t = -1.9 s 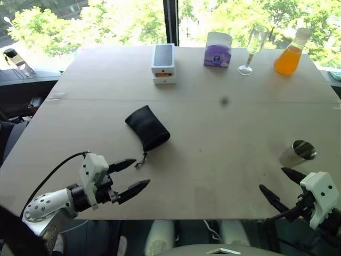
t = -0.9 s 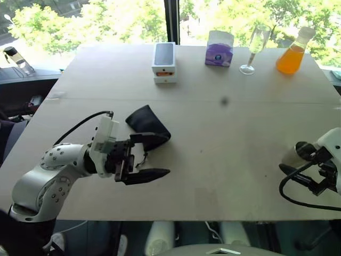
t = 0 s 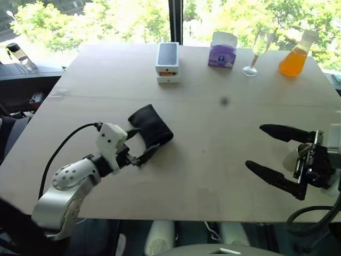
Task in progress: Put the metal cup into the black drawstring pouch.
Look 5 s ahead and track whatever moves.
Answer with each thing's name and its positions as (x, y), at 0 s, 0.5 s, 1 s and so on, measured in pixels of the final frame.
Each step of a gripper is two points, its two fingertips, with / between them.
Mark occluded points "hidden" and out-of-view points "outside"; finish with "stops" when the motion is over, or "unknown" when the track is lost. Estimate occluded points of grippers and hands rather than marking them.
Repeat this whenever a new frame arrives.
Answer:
black drawstring pouch: (150, 127) (150, 127) (150, 127) (150, 127) (149, 124) (157, 120) (164, 117) (164, 117) (167, 113) (177, 115) (177, 115)
metal cup: (298, 154) (298, 154) (298, 154) (298, 154) (298, 154) (298, 154) (298, 154) (298, 154) (272, 133) (210, 110) (197, 114)
left gripper: (141, 129)/(160, 144) (140, 129)/(160, 146) (141, 129)/(160, 144) (143, 129)/(159, 141) (146, 126)/(154, 132) (159, 120)/(163, 123) (168, 118)/(170, 122) (168, 120)/(171, 123) (173, 113)/(176, 116) (190, 116)/(191, 119) (191, 112)/(191, 115)
right gripper: (259, 127)/(245, 163) (269, 133)/(259, 172) (269, 135)/(261, 174) (266, 137)/(259, 175) (265, 139)/(257, 176) (279, 133)/(265, 163) (297, 143)/(284, 164) (300, 154)/(294, 165) (269, 133)/(267, 138) (207, 111)/(205, 114) (195, 116)/(193, 119)

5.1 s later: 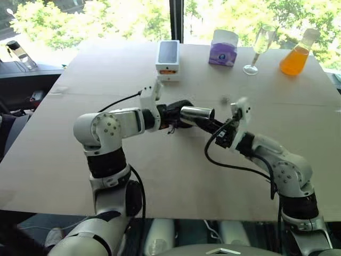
black drawstring pouch: (176, 114) (172, 115) (171, 122) (171, 117) (170, 105) (169, 103) (173, 100) (173, 115) (166, 111) (166, 104) (164, 104)
metal cup: (197, 116) (196, 117) (192, 125) (185, 119) (191, 109) (186, 108) (184, 105) hidden (177, 114) (177, 108) (178, 106)
left gripper: (190, 110)/(191, 114) (192, 110)/(192, 114) (190, 118)/(190, 121) (190, 112)/(191, 115) (191, 104)/(192, 107) (191, 100)/(192, 103) (198, 97)/(199, 100) (193, 114)/(194, 117) (185, 102)/(186, 104) (190, 98)/(191, 100) (186, 110)/(187, 113)
right gripper: (196, 118)/(193, 121) (192, 119)/(190, 122) (188, 124)/(185, 127) (182, 122)/(180, 125) (186, 109)/(184, 113) (183, 108)/(181, 112) (177, 110)/(175, 115) (174, 116)/(172, 120) (167, 119)/(164, 123) (167, 113)/(165, 117) (176, 112)/(174, 115)

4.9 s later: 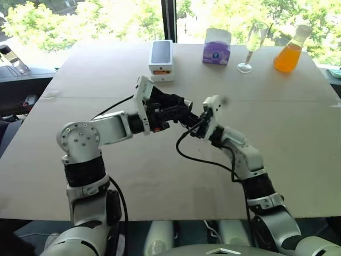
black drawstring pouch: (165, 103) (162, 108) (168, 118) (168, 110) (165, 104) (159, 105) (159, 103) (163, 108) (163, 111) (167, 107) (171, 107)
metal cup: (178, 104) (180, 113) (188, 122) hidden hidden (173, 106) (175, 107) (186, 115) (186, 115) hidden hidden
left gripper: (188, 108)/(189, 110) (183, 117)/(184, 120) (187, 117)/(188, 119) (192, 110)/(193, 112) (192, 110)/(192, 112) (186, 117)/(187, 119) (183, 114)/(183, 117) (185, 105)/(186, 108) (183, 114)/(183, 116) (190, 106)/(191, 109) (195, 105)/(196, 107)
right gripper: (176, 110)/(174, 114) (178, 118)/(176, 121) (177, 123)/(175, 127) (175, 117)/(173, 121) (172, 112)/(169, 116) (172, 115)/(169, 118) (176, 113)/(173, 118) (187, 117)/(182, 125) (182, 118)/(178, 122) (176, 115)/(174, 119) (174, 114)/(172, 118)

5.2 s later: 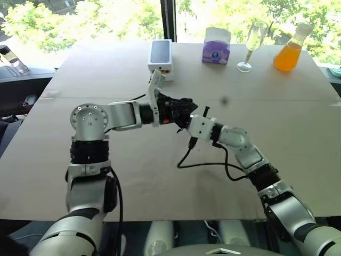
black drawstring pouch: (172, 108) (176, 119) (174, 115) (183, 113) (192, 107) (196, 107) (204, 102) (212, 97) (212, 98) (210, 102) (209, 106)
left gripper: (197, 106)/(198, 107) (196, 120)/(196, 123) (196, 102)/(197, 104) (198, 103)/(199, 105) (206, 102)/(207, 105) (207, 105)/(208, 108) (211, 98)/(212, 101) (216, 91)/(217, 95) (214, 91)/(215, 94) (212, 93)/(214, 97) (209, 94)/(215, 101)
right gripper: (174, 115)/(172, 118) (172, 125)/(170, 129) (172, 118)/(169, 122) (183, 116)/(181, 120) (194, 110)/(192, 114) (199, 110)/(197, 113) (208, 109)/(205, 113) (209, 117)/(203, 121) (199, 114)/(197, 116) (199, 114)/(198, 116) (204, 115)/(202, 118)

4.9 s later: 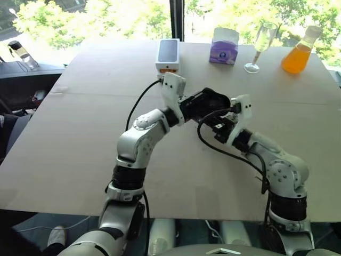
black drawstring pouch: (208, 106) (209, 109) (215, 115) (214, 116) (216, 117) (216, 117) (214, 118) (214, 118) (214, 118) (213, 118) (209, 118)
left gripper: (210, 95)/(213, 99) (204, 92)/(223, 110) (208, 101)/(217, 125) (214, 100)/(223, 125) (225, 96)/(234, 123) (235, 96)/(242, 122) (241, 97)/(245, 121) (243, 101)/(246, 118) (240, 105)/(243, 120) (237, 110)/(239, 117) (229, 112)/(231, 118)
right gripper: (200, 114)/(198, 116) (220, 121)/(219, 123) (238, 121)/(238, 124) (244, 108)/(244, 111) (243, 107)/(243, 110) (242, 106)/(242, 109) (238, 107)/(238, 111) (237, 108)/(237, 111) (236, 108)/(236, 111) (232, 107)/(233, 111) outside

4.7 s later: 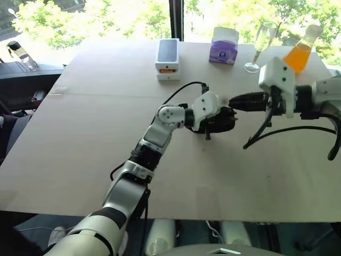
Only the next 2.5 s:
black drawstring pouch: (212, 119) (206, 118) (201, 117) (207, 118) (216, 127) (220, 132)
left gripper: (236, 113)/(238, 118) (224, 112)/(226, 117) (213, 112)/(214, 116) (221, 113)/(223, 118) (224, 87)/(232, 101) (184, 97)/(198, 113)
right gripper: (229, 101)/(229, 105) outside outside (253, 101)/(251, 103) (258, 103)/(256, 105) (275, 126)/(261, 137)

